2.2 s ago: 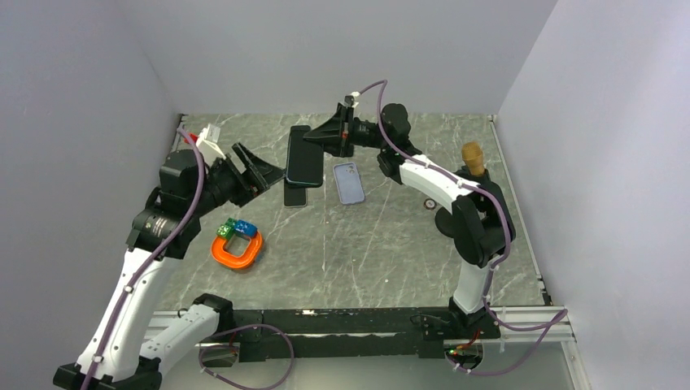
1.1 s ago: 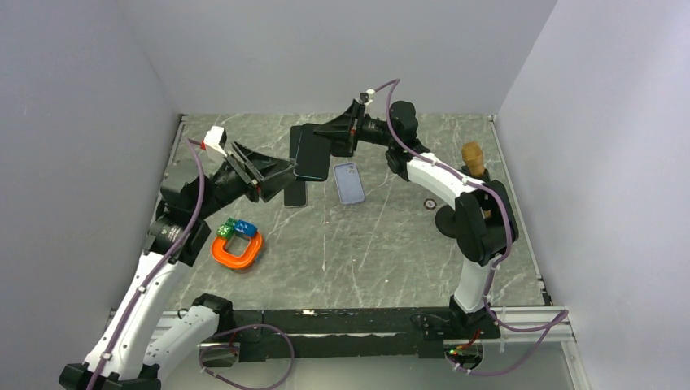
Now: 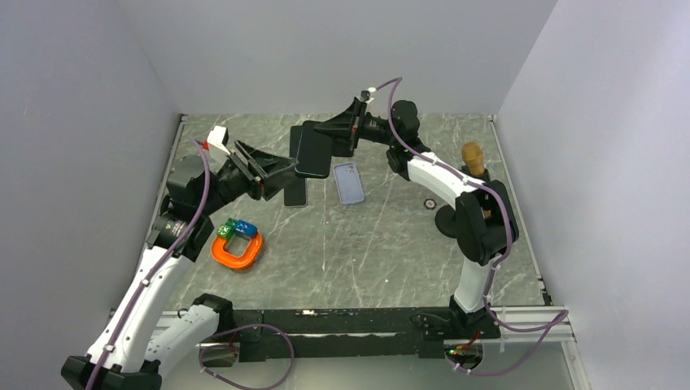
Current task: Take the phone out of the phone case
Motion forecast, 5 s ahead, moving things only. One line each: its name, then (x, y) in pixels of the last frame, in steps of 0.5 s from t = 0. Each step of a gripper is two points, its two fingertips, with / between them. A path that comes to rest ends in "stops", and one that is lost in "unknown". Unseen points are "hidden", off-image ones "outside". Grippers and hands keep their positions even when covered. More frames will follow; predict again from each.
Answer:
black-screened phone with teal edge: (315, 150) (311, 158) (310, 155) (310, 152) (305, 153) (297, 146) (291, 137) (289, 136) (289, 141) (285, 133) (282, 124)
black phone case: (315, 150) (311, 158) (310, 156) (310, 152) (305, 153) (297, 146) (291, 137) (289, 136) (289, 142) (285, 134) (282, 125)
robot's left gripper: (294, 173)/(296, 160) (292, 176)/(293, 161) (292, 177)/(293, 161) (293, 179)/(294, 163) (295, 174)/(297, 163) (304, 169)/(304, 169) (296, 154)/(296, 153) (294, 153)/(294, 153) (292, 160)/(292, 160) (290, 152)/(290, 152) (288, 139)/(288, 138)
robot's right gripper: (315, 128)/(315, 132) (311, 135)/(312, 138) (312, 130)/(312, 133) (311, 127)/(311, 130) (302, 129)/(302, 132) (293, 128)/(294, 131) (308, 157)/(310, 162) (309, 161)/(309, 161) (311, 169)/(311, 168) (308, 176)/(313, 172) (294, 151)/(299, 151)

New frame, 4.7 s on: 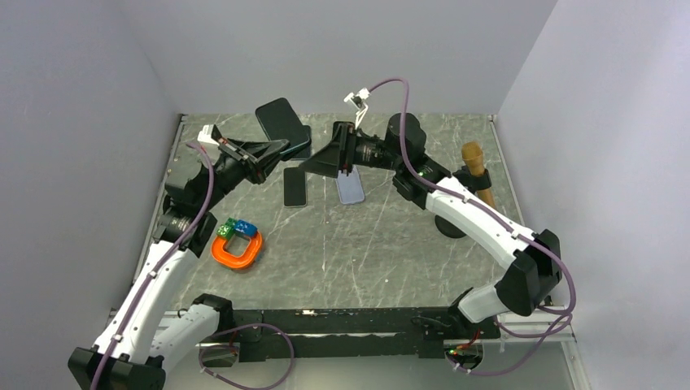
black-screened phone with teal edge: (282, 126) (281, 122) (275, 118) (279, 118) (287, 112) (295, 146) (303, 220) (300, 247) (293, 240) stops
black phone case: (282, 127) (281, 123) (276, 119) (280, 121) (313, 135) (337, 173) (359, 203) (368, 220) (366, 225) stops
robot's left gripper: (288, 142)/(287, 141) (287, 138)/(287, 137) (283, 132)/(283, 131) (287, 134)/(287, 133) (290, 121)/(290, 120) (302, 169)/(303, 168) (303, 256)/(304, 256) (291, 258)/(291, 257) (289, 255)/(289, 255) (288, 256)/(289, 255) (270, 256)/(286, 250)
robot's right gripper: (300, 165)/(306, 161) (292, 148)/(295, 148) (285, 142)/(289, 144) (294, 144)/(294, 145) (329, 157)/(330, 157) (356, 196)/(356, 196) (376, 231)/(376, 231) (377, 244)/(378, 244) (369, 246)/(373, 249) (361, 239)/(376, 248) (361, 216)/(382, 219)

